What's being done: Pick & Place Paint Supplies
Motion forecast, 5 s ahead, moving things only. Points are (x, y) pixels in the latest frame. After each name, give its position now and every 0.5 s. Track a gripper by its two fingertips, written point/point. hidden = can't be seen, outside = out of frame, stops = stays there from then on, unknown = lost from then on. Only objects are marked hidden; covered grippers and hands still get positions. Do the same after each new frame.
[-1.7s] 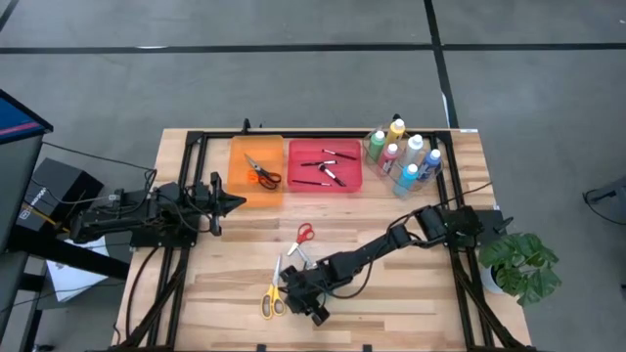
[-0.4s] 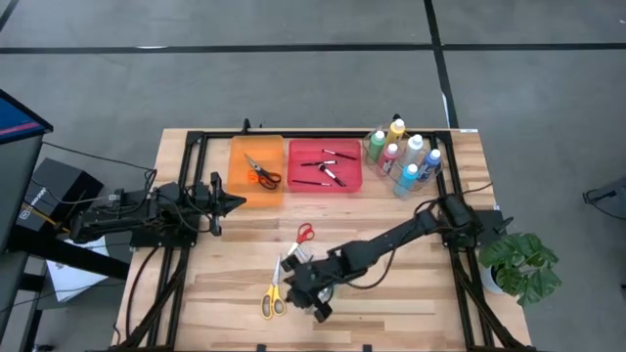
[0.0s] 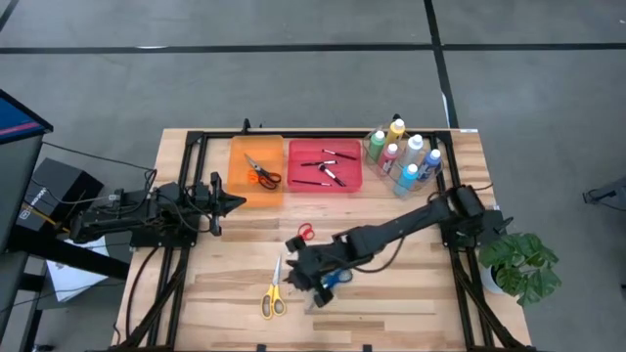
black pen with white band: hidden hidden hidden hidden hidden hidden (299, 274) hidden hidden hidden (338, 170)
robot's right gripper: (289, 286)/(289, 285) (290, 297)/(284, 288) (291, 294)/(288, 289) (290, 292)/(290, 292) (278, 294)/(278, 294) (285, 291)/(285, 291) (288, 252)/(288, 252) (305, 191)/(305, 191) (313, 164)/(313, 164) (309, 158)/(309, 158) (319, 160)/(319, 160)

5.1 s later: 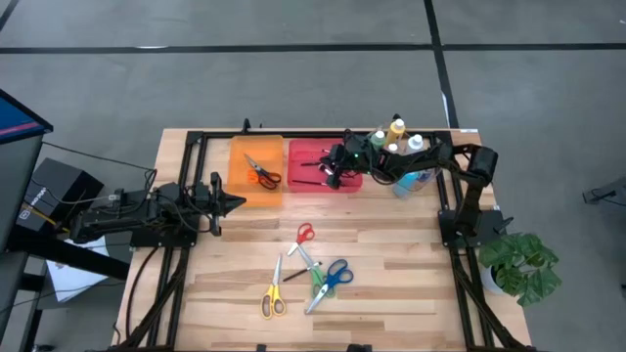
blue scissors: (331, 283) (331, 283) (331, 283) (331, 283) (330, 283) (329, 283) (329, 283) (329, 288) (330, 296) (331, 303) (297, 241)
robot's right gripper: (319, 159)/(319, 159) (322, 161)/(322, 161) (321, 162)/(323, 159) (310, 202)/(311, 190) (326, 262)/(324, 250) (337, 263)/(335, 250) (338, 265)/(336, 252) (339, 261)/(338, 260) (337, 262)/(337, 261) (322, 282)/(322, 280) (303, 243)/(303, 241)

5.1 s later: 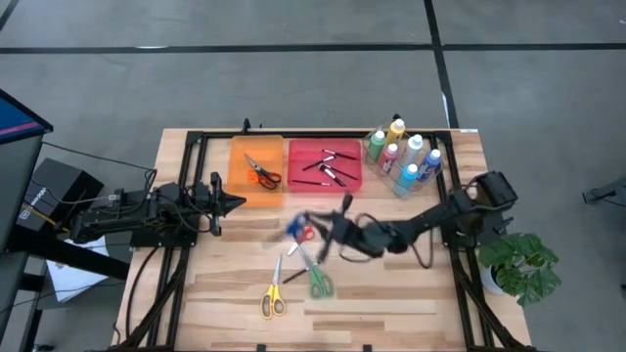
blue scissors: (291, 229) (271, 196) (251, 162) (258, 157) (265, 151) (272, 146) (274, 145) (276, 145) (277, 146) (278, 150) (277, 151)
robot's right gripper: (304, 220)/(304, 218) (288, 161)/(289, 160) (276, 161)/(276, 161) (284, 164)/(285, 163) (290, 151)/(291, 150) (289, 140)/(289, 139) stops

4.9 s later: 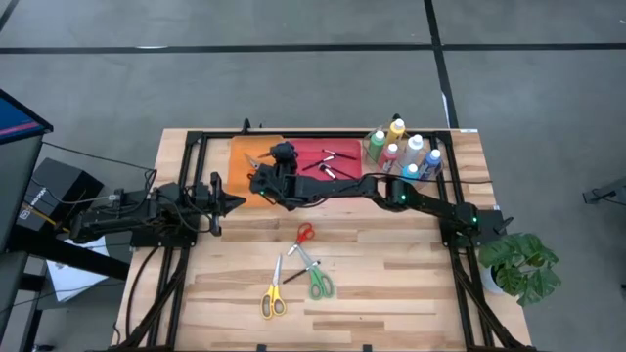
blue scissors: (278, 150) (273, 159) (272, 163) (273, 166) (271, 168) (271, 168) (268, 170) (263, 173) (267, 172) stops
robot's right gripper: (288, 142)/(288, 141) (282, 149)/(281, 146) (277, 159)/(274, 152) (269, 168)/(266, 157) (272, 172)/(279, 156) (287, 180)/(296, 169) (287, 171)/(297, 161) (281, 178)/(290, 169) (293, 188)/(298, 179) (309, 247)/(310, 237) (335, 282)/(337, 271)

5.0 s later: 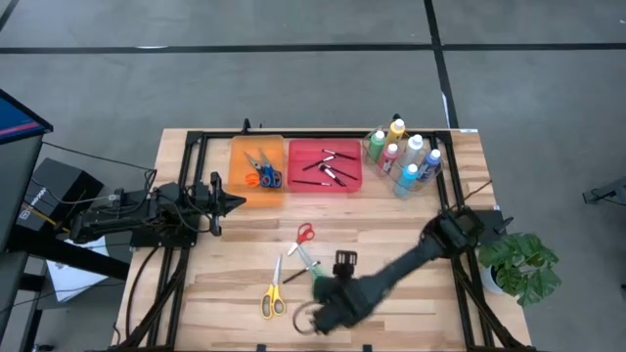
robot's left gripper: (246, 200)/(246, 200) (247, 201)/(247, 201) (245, 198)/(245, 198) (244, 197)/(244, 197) (244, 196)/(244, 196) (245, 197)/(245, 197) (246, 196)/(246, 196) (245, 193)/(245, 193) (270, 214)/(270, 214) (283, 205)/(287, 216) (280, 229)/(283, 242)
robot's right gripper: (335, 282)/(337, 271) (352, 287)/(351, 281) (361, 235)/(361, 235) (400, 196)/(400, 195) (397, 205)/(397, 205) (393, 206)/(393, 206) (392, 200)/(392, 200) stops

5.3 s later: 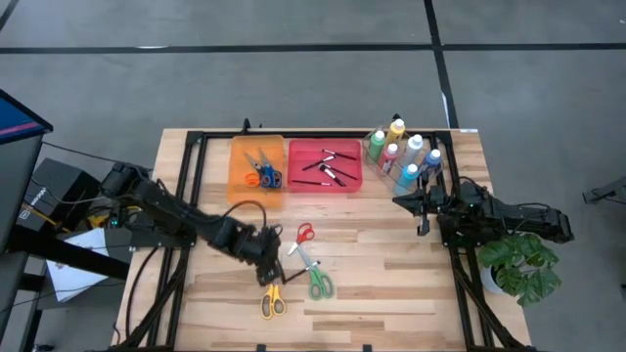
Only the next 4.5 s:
yellow scissors: (274, 293) (274, 293) (274, 293) (274, 292) (272, 287) (269, 283) (261, 276) (251, 250) (262, 172) (248, 143)
robot's left gripper: (269, 252)/(275, 264) (256, 285)/(261, 297) (257, 291)/(262, 303) (257, 293)/(261, 304) (249, 289)/(250, 290) (246, 287)/(247, 288) (256, 273)/(256, 274) (249, 256)/(249, 258) (253, 164)/(254, 165) (239, 151)/(240, 152)

